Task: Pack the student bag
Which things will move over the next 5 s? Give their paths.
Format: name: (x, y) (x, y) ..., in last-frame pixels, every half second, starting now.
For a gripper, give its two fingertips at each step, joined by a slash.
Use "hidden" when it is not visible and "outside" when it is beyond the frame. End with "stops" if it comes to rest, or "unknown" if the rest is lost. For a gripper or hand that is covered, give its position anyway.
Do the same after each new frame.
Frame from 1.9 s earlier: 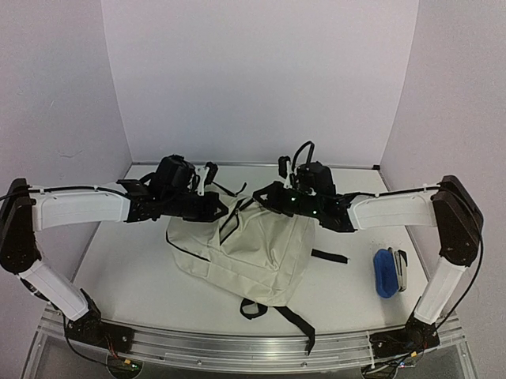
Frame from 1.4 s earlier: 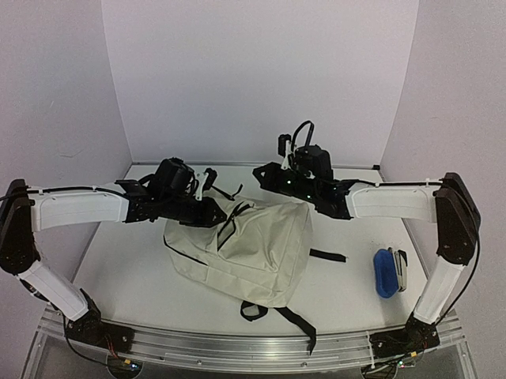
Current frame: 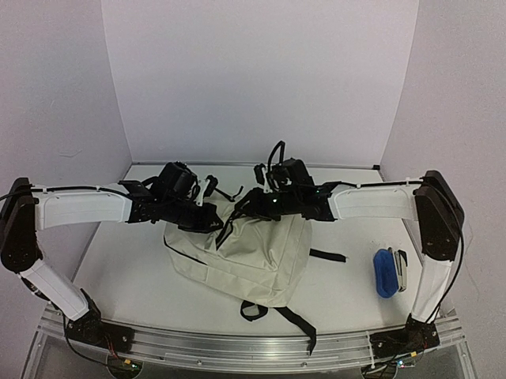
cream backpack: (241, 248) (241, 248) (242, 247) (242, 246) (235, 246) (229, 247) (224, 246) (224, 246) (222, 243) (235, 242) (235, 242)
robot's left gripper: (221, 226)/(221, 226) (220, 224)/(220, 224) (222, 220)/(222, 220) (223, 218)/(223, 218) (212, 214)/(212, 214) (204, 216)/(204, 216) (201, 216)/(201, 216) (204, 218)/(204, 218) (203, 219)/(204, 219) (226, 222)/(227, 222) (223, 222)/(223, 222)
robot's right gripper: (236, 208)/(243, 210) (241, 207)/(241, 207) (245, 193)/(245, 193) (243, 182)/(243, 182) (252, 184)/(252, 184) (249, 180)/(257, 181) (278, 201)/(304, 210) (278, 230)/(291, 238) (277, 228)/(277, 228) (289, 192)/(290, 192) (264, 174)/(285, 174)

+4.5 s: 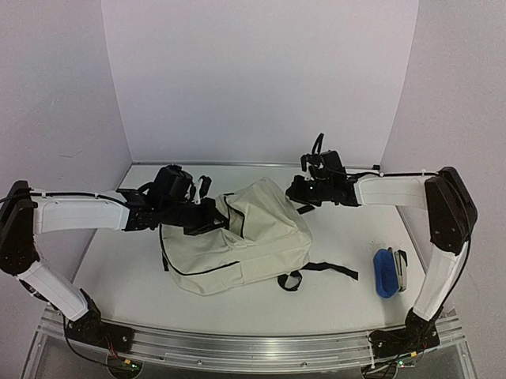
robot's left gripper: (226, 222)/(227, 222) (223, 222)/(223, 222) (223, 223)/(223, 223) (223, 223)/(223, 223) (213, 216)/(224, 211) (227, 212)/(232, 210) (238, 219)/(241, 217) (239, 220)/(242, 218) (219, 207)/(237, 202) (181, 205)/(207, 199) (177, 209)/(201, 202)
robot's right gripper: (289, 192)/(290, 192) (264, 174)/(285, 174) (234, 209)/(253, 205) (241, 213)/(244, 212) (246, 197)/(246, 197) (249, 194)/(249, 194) (249, 193)/(249, 193) (250, 193)/(250, 193) (250, 165)/(283, 167) (333, 212)/(362, 221) (374, 235)/(399, 251)

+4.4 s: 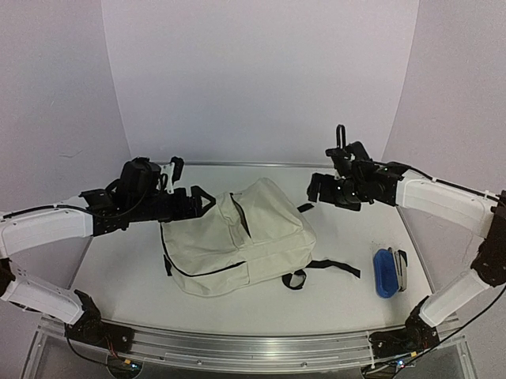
blue pencil case: (386, 273) (386, 273) (386, 273) (384, 273) (375, 272) (368, 271) (367, 266) (346, 226) (293, 207) (266, 214) (259, 217)
robot's left gripper: (190, 207)/(214, 201) (176, 205)/(201, 197) (179, 212)/(203, 205) (179, 213)/(203, 206) (180, 213)/(203, 206) (180, 213)/(203, 206) (182, 214)/(205, 207) (197, 197)/(217, 189) (229, 202)/(244, 188) (234, 201)/(247, 184) (243, 207)/(254, 193)
robot's right gripper: (308, 191)/(339, 198) (366, 231)/(392, 245) (375, 249)/(400, 265) (369, 255)/(393, 270) (354, 258)/(380, 272) (359, 264)/(379, 272) (359, 264)/(374, 270) (345, 207)/(360, 214) (278, 199)/(294, 197) (245, 213)/(262, 205) (242, 217)/(259, 207)

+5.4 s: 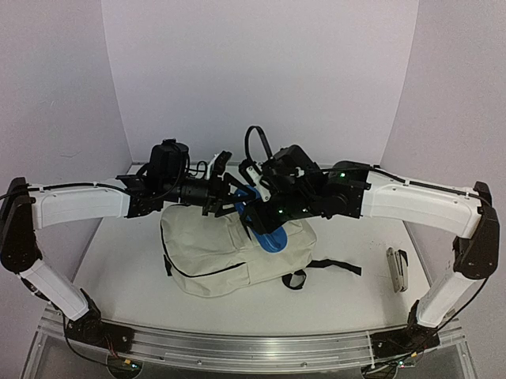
blue pencil case: (260, 220) (229, 199) (197, 178) (185, 184) (191, 195) (208, 198) (224, 204) (240, 212) (245, 214) stops
robot's left gripper: (248, 204)/(254, 195) (248, 200)/(254, 193) (193, 162)/(198, 154) (166, 178)/(173, 171) (174, 185)/(180, 178) (190, 190)/(194, 182) (213, 199)/(218, 191) (232, 203)/(236, 195) (217, 214)/(232, 199) (214, 221)/(227, 210) (227, 214)/(233, 208)
robot's right gripper: (244, 218)/(261, 208) (241, 217)/(272, 199) (249, 193)/(284, 183) (233, 215)/(263, 202) (245, 212)/(254, 208) (249, 204)/(249, 204) (246, 202)/(246, 202) (246, 199)/(246, 199) stops

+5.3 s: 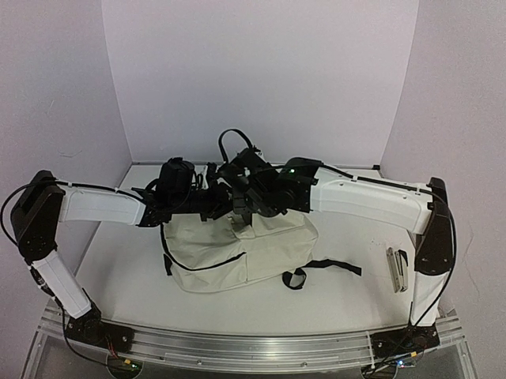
robot's left gripper: (238, 205)/(244, 199) (237, 208)/(250, 198) (224, 214)/(236, 205) (236, 217)/(241, 214) (246, 208)/(250, 206) (255, 199)/(259, 197) (246, 194)/(255, 190) (202, 197)/(220, 189) (182, 198)/(205, 185) (181, 203)/(203, 191) (179, 205)/(200, 192)
robot's right gripper: (249, 196)/(249, 196) (248, 194)/(248, 194) (248, 194)/(248, 194) (248, 193)/(248, 193) (248, 194)/(248, 194) (252, 193)/(252, 193) (259, 191)/(259, 191) (258, 162)/(284, 166) (349, 187)/(377, 201) (384, 233)/(401, 243) (385, 247)/(395, 251)

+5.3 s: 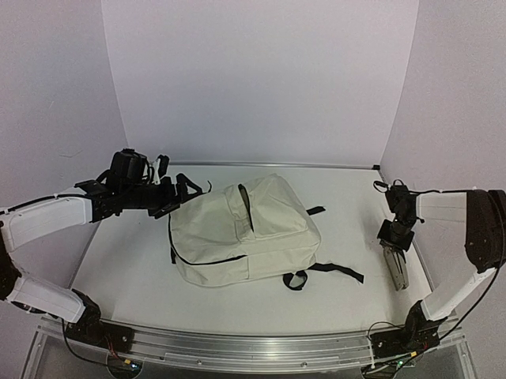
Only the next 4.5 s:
grey stapler: (396, 267) (385, 265) (374, 263) (372, 257) (361, 215) (311, 187) (269, 186) (263, 187) (258, 187) (259, 190)
robot's left gripper: (179, 204)/(200, 191) (179, 205)/(200, 192) (179, 206)/(200, 192) (179, 206)/(200, 192) (193, 191)/(211, 180) (248, 190)/(258, 185) (263, 183)/(265, 181) (263, 178)/(262, 175) (264, 185)/(263, 181) (268, 192)/(267, 188)
robot's right gripper: (385, 246)/(391, 249) (383, 247)/(384, 248) (374, 243)/(376, 244) (370, 246)/(371, 247) (370, 184)/(371, 185) (309, 151)/(310, 152) (251, 146)/(252, 147) (248, 140)/(249, 141) (249, 139)/(254, 146) (253, 145)/(262, 153)

